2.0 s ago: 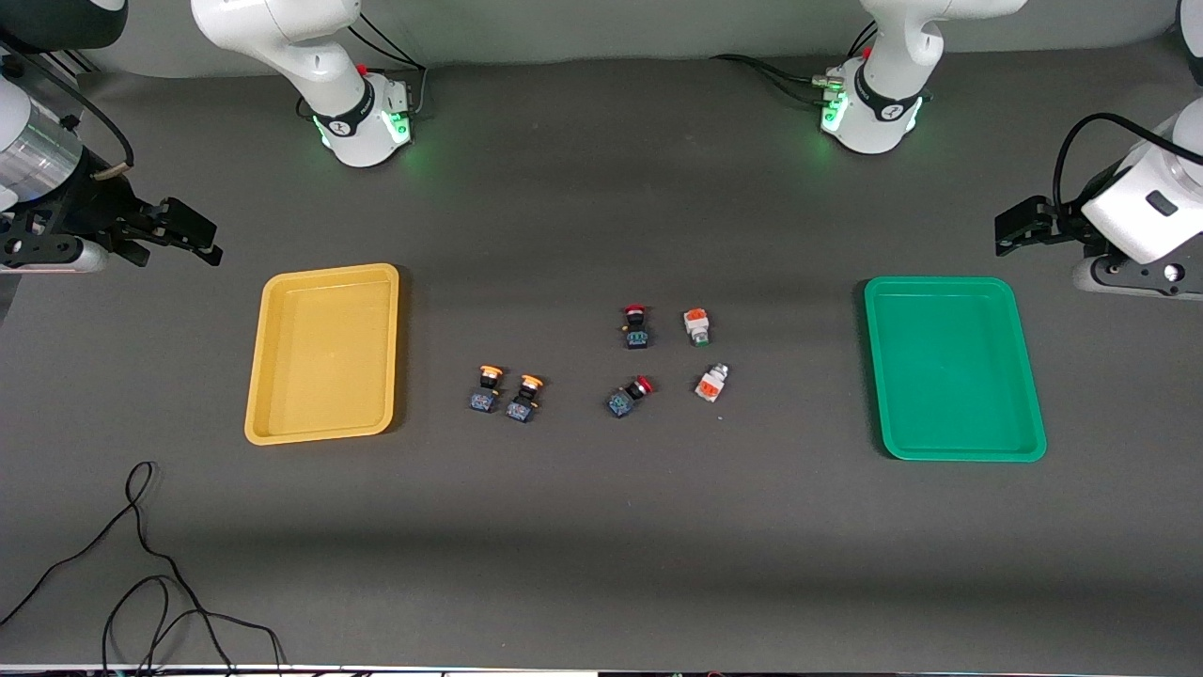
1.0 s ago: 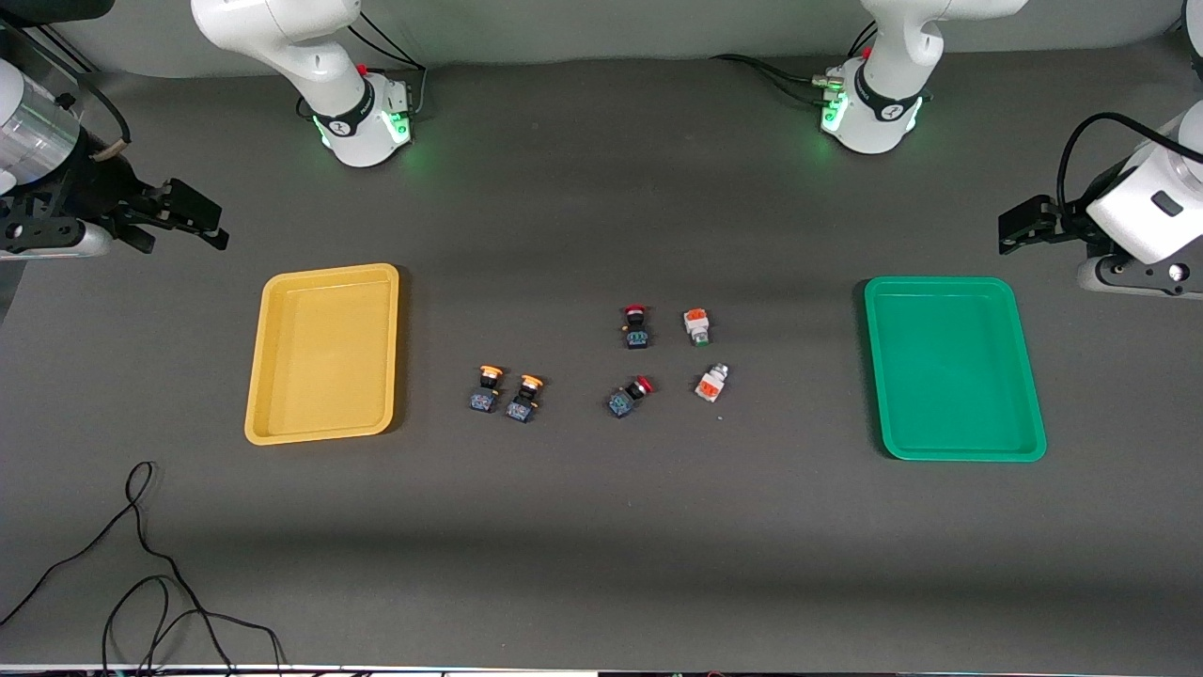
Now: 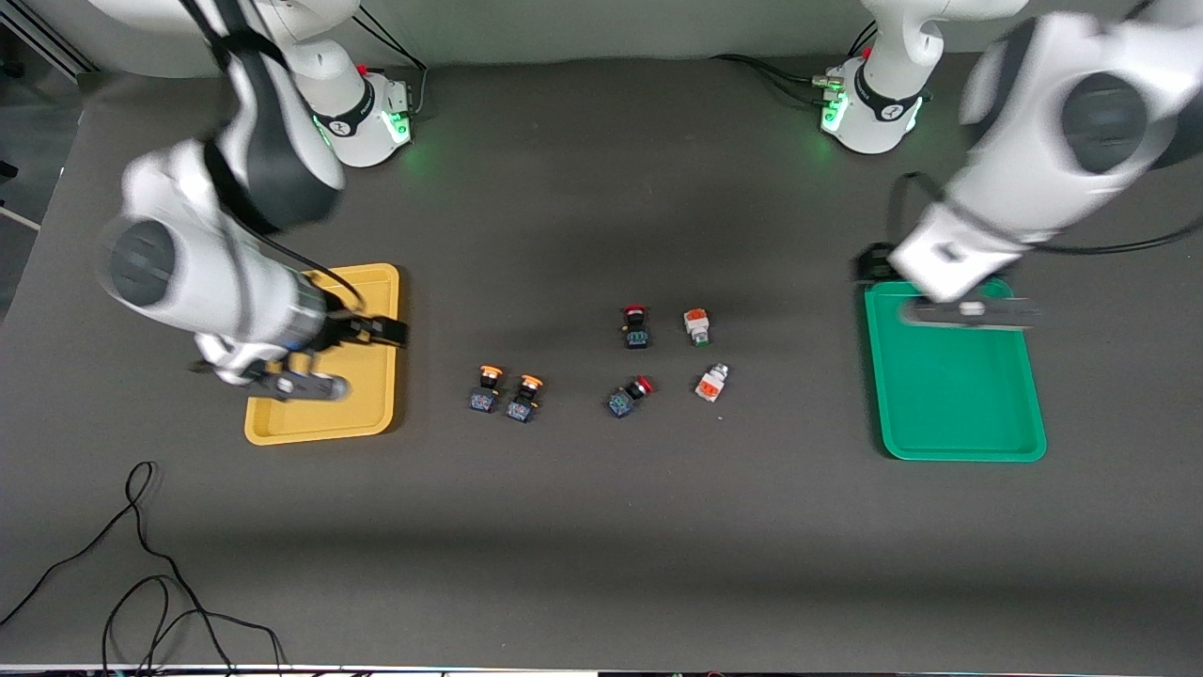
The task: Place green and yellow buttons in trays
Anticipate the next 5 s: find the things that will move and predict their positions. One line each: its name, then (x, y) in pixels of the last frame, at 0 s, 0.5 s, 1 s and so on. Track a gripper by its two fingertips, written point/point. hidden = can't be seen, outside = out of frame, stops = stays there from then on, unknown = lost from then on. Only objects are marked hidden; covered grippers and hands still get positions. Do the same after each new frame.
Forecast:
yellow-capped black button: (487, 389) (487, 389) (486, 389) (484, 389) (478, 388) (362, 369) (289, 352) (308, 361) stops
white and orange button: (695, 325) (695, 325) hidden hidden hidden hidden hidden (937, 376) (925, 378) stops
robot's left gripper: (864, 286)/(934, 288) (693, 290)/(751, 286) (684, 311)/(737, 305) (676, 330)/(724, 324) (683, 324)/(705, 320) (710, 332)/(733, 327) (878, 345)/(902, 342) (926, 371)/(948, 370) (913, 372)/(953, 372) (954, 376)/(1015, 375) (813, 382)/(874, 385)
robot's right gripper: (346, 341)/(404, 343) (432, 380)/(484, 388) (455, 396)/(502, 404) (456, 396)/(500, 403) (468, 401)/(488, 405) (349, 375)/(371, 380) (280, 360)/(299, 362) (289, 366)/(315, 370) (325, 376)/(373, 387) (483, 386)/(528, 406) (498, 400)/(541, 421)

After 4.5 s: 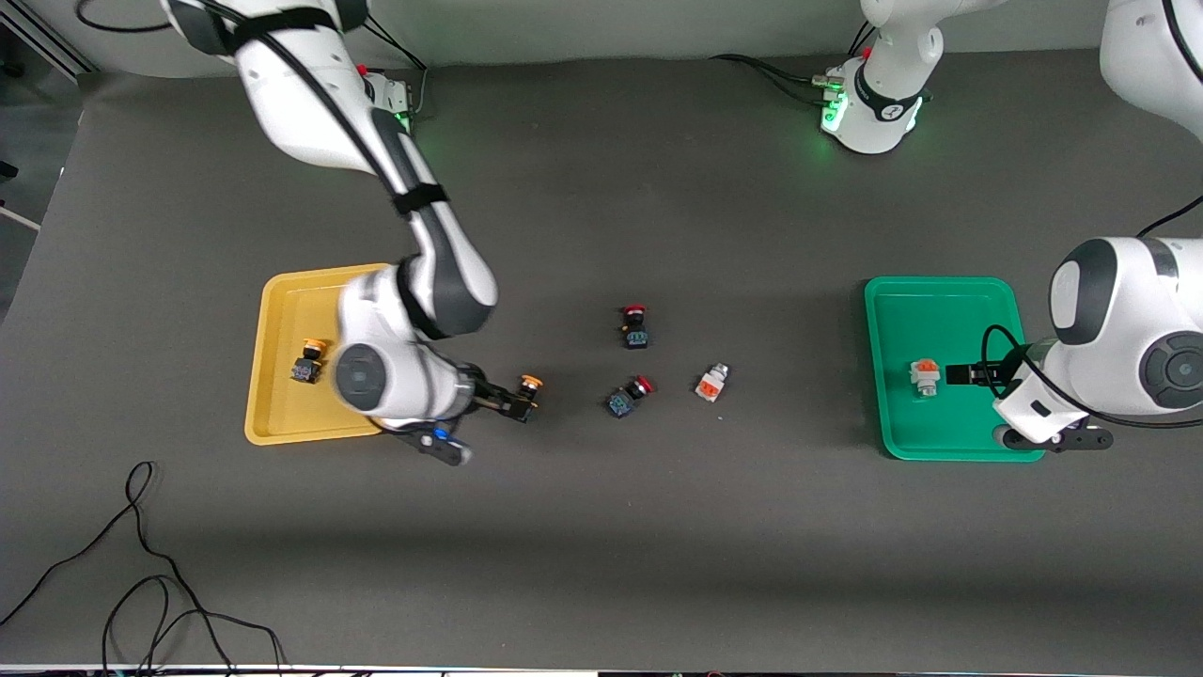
yellow-capped black button: (524, 399) (525, 399) (526, 399) (491, 393) (399, 378) (345, 368) stops
white and orange button: (712, 384) hidden hidden hidden hidden hidden hidden (991, 357) (981, 361) (970, 365) (970, 365)
robot's left gripper: (955, 374)/(1016, 373) (832, 382)/(892, 385) (704, 381)/(759, 390) (682, 381)/(731, 393) (693, 387)/(723, 394) (706, 385)/(729, 387) (839, 366)/(866, 363) (1004, 366)/(1029, 366) (964, 372)/(986, 373) (974, 370)/(1028, 373) (1069, 322)/(1138, 324)
robot's right gripper: (477, 383)/(522, 404) (497, 400)/(540, 421) (505, 400)/(542, 418) (501, 406)/(520, 416) (362, 371)/(384, 378) (327, 379)/(346, 382) (316, 371)/(360, 377) (225, 365)/(278, 369) (104, 303)/(168, 303) (124, 288)/(193, 285) (166, 253)/(234, 250)

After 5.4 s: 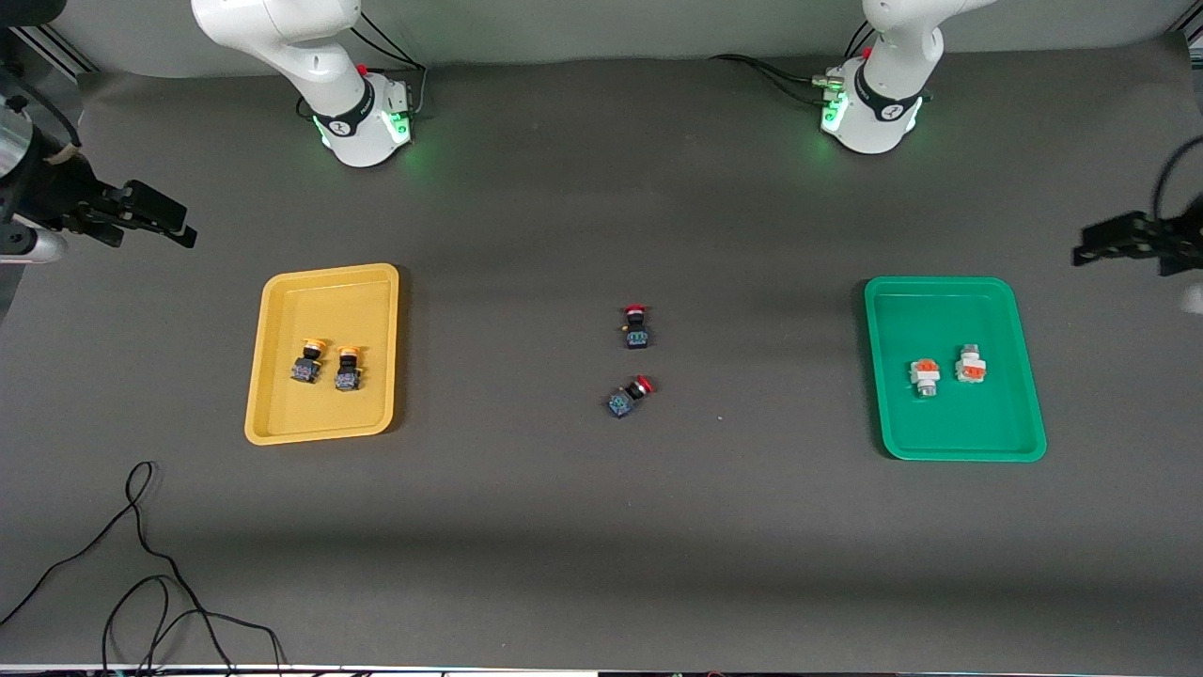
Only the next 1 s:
robot's left gripper: (1081, 260)/(1160, 267) (1012, 239)/(1094, 252) (1012, 239)/(1094, 251)

